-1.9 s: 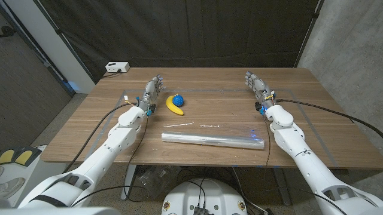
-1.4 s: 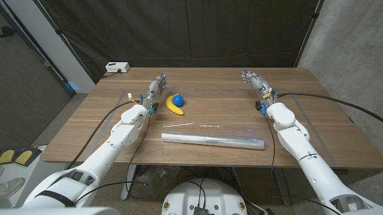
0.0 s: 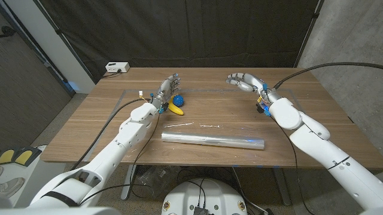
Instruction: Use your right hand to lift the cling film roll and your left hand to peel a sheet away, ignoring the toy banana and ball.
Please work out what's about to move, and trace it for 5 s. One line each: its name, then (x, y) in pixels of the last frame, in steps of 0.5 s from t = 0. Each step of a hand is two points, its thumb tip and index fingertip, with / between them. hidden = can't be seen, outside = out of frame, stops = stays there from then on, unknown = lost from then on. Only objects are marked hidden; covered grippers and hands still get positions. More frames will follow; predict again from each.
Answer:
left robot hand: (178, 89)/(177, 75) (180, 89)/(179, 75) (182, 89)/(181, 75) (182, 89)/(181, 75) (183, 89)/(182, 75) (183, 89)/(182, 75) (183, 89)/(183, 75) (184, 87)/(184, 75) (183, 82)/(186, 74) (181, 75)/(187, 73) (182, 71)/(188, 70)
right robot hand: (227, 81)/(228, 76) (224, 89)/(227, 82) (220, 96)/(224, 88) (216, 103)/(221, 95) (212, 111)/(217, 101) (207, 121)/(213, 108) (204, 130)/(210, 115) (204, 136)/(208, 121) (205, 139)/(209, 125) (206, 141)/(211, 129) (208, 143)/(212, 132)

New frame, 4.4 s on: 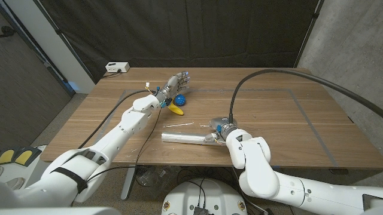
cling film roll: (212, 141) (212, 141) (212, 141) (214, 142) (216, 139) (220, 128) (220, 121) (222, 114) (222, 107) (226, 99) (228, 90)
left robot hand: (181, 75)/(187, 73) (182, 72)/(187, 71) (184, 67)/(189, 68) (184, 67)/(189, 67) (184, 68)/(188, 69) (182, 67)/(186, 68) (182, 66)/(186, 67) (182, 63)/(186, 65) (183, 61)/(187, 64) (186, 61)/(190, 64) (190, 62)/(193, 64)
right robot hand: (205, 140)/(211, 128) (207, 143)/(212, 131) (211, 144)/(214, 134) (211, 144)/(214, 134) (211, 141)/(214, 131) (212, 132)/(217, 121) (214, 125)/(221, 115) (216, 118)/(223, 109) (216, 109)/(224, 103) (219, 100)/(227, 97) (223, 90)/(230, 90)

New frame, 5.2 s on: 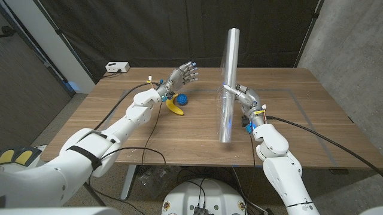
cling film roll: (229, 86) (230, 78) (232, 74) (233, 72) (234, 72) (234, 72) (235, 73) (234, 75) (235, 79) (236, 81) (234, 85)
left robot hand: (191, 62)/(195, 64) (195, 62)/(205, 66) (199, 62)/(212, 72) (208, 68)/(217, 79) (213, 74)/(221, 81) (219, 77)/(224, 78) (221, 78)/(224, 76) (220, 78)/(225, 76) (217, 78)/(224, 76) stops
right robot hand: (224, 86)/(232, 87) (226, 78)/(232, 81) (227, 73)/(234, 78) (228, 70)/(235, 76) (228, 70)/(235, 76) (229, 70)/(235, 76) (230, 71)/(234, 76) (234, 70)/(231, 74) (242, 68)/(225, 70) stops

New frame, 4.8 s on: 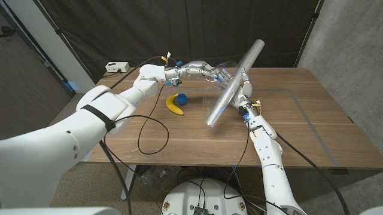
cling film roll: (235, 84) (232, 86) (230, 89) (228, 92) (226, 93) (225, 91) (223, 90) (221, 89) (219, 88) stops
left robot hand: (216, 79)/(222, 77) (217, 76)/(223, 73) (218, 72)/(224, 69) (219, 68)/(226, 66) (220, 65)/(227, 63) (219, 61)/(227, 58) (218, 56)/(226, 54) (216, 52)/(225, 49) (218, 50)/(223, 39) (220, 49)/(220, 28) (221, 48)/(219, 21)
right robot hand: (243, 69)/(224, 71) (245, 72)/(224, 74) (248, 75)/(225, 77) (251, 78)/(227, 79) (252, 79)/(227, 79) (251, 79)/(227, 79) (251, 79)/(226, 79) (250, 79)/(226, 79) (248, 80)/(224, 80) stops

